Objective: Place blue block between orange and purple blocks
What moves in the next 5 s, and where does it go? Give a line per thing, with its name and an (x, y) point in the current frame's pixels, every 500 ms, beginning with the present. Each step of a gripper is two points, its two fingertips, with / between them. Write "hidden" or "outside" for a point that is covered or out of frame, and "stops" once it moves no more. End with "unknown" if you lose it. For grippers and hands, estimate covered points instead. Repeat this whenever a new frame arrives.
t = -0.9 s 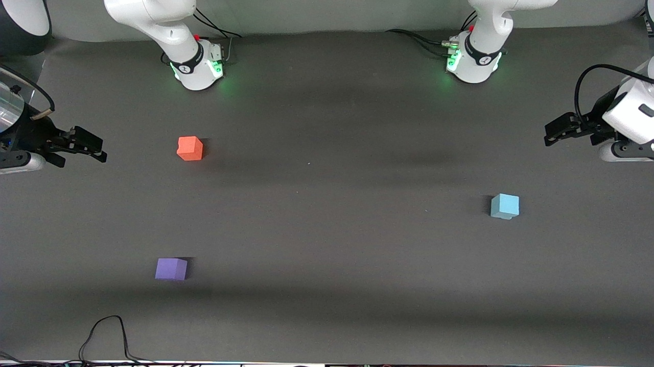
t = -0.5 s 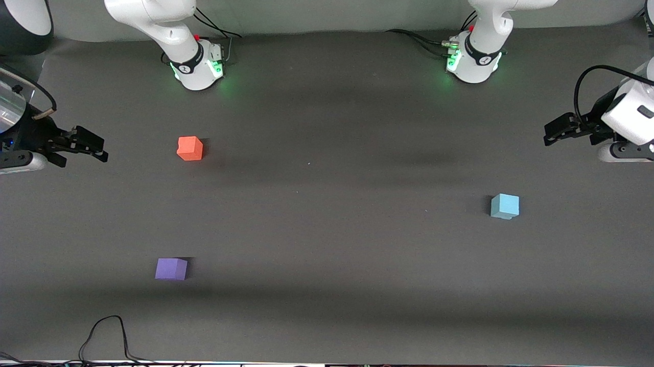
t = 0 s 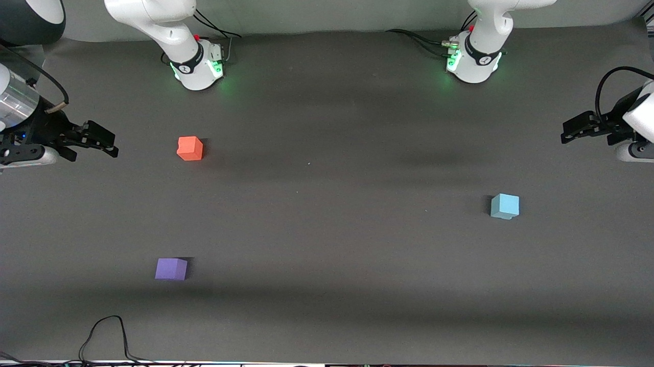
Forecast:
light blue block: (505, 206) (505, 206) (505, 206) (505, 206) (505, 206) (505, 206) (456, 190) (400, 172) (309, 167) (303, 177) (302, 178)
robot's left gripper: (564, 139)/(607, 141) (540, 158)/(578, 161) (509, 182)/(541, 185) (493, 202)/(521, 205) (490, 204)/(516, 206) (496, 206)/(512, 208) (498, 195)/(518, 196) (382, 177)/(402, 176) (305, 171)/(322, 171) (294, 177)/(309, 177) (289, 180)/(316, 180)
robot's right gripper: (77, 157)/(115, 154) (81, 154)/(119, 151) (82, 153)/(119, 150) (82, 153)/(119, 150) (81, 153)/(118, 150) (81, 153)/(118, 150) (81, 154)/(118, 151) (83, 156)/(120, 154) (84, 156)/(121, 154) (88, 158)/(124, 156) (90, 158)/(126, 156)

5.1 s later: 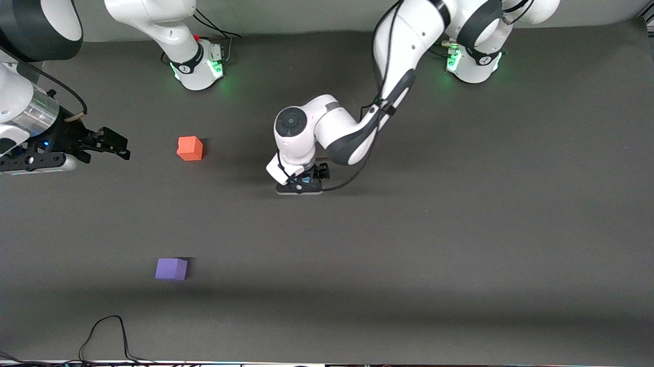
light blue block: (302, 178) (302, 178) (302, 178) (301, 179) (288, 184) (275, 189) (254, 196) (199, 205) (188, 204) stops
robot's left gripper: (290, 181)/(318, 181) (352, 205)/(386, 203) (477, 192)/(513, 191) (549, 152)/(592, 150) (559, 142)/(604, 142) (558, 144)/(604, 144) stops
robot's right gripper: (91, 159)/(127, 156) (146, 180)/(180, 176) (237, 182)/(269, 182) (280, 180)/(307, 184) (286, 175)/(312, 179) (288, 179)/(303, 181) (244, 194)/(261, 195) (186, 203)/(203, 202) (177, 204)/(192, 202) (165, 207)/(192, 204) (129, 190)/(160, 189)

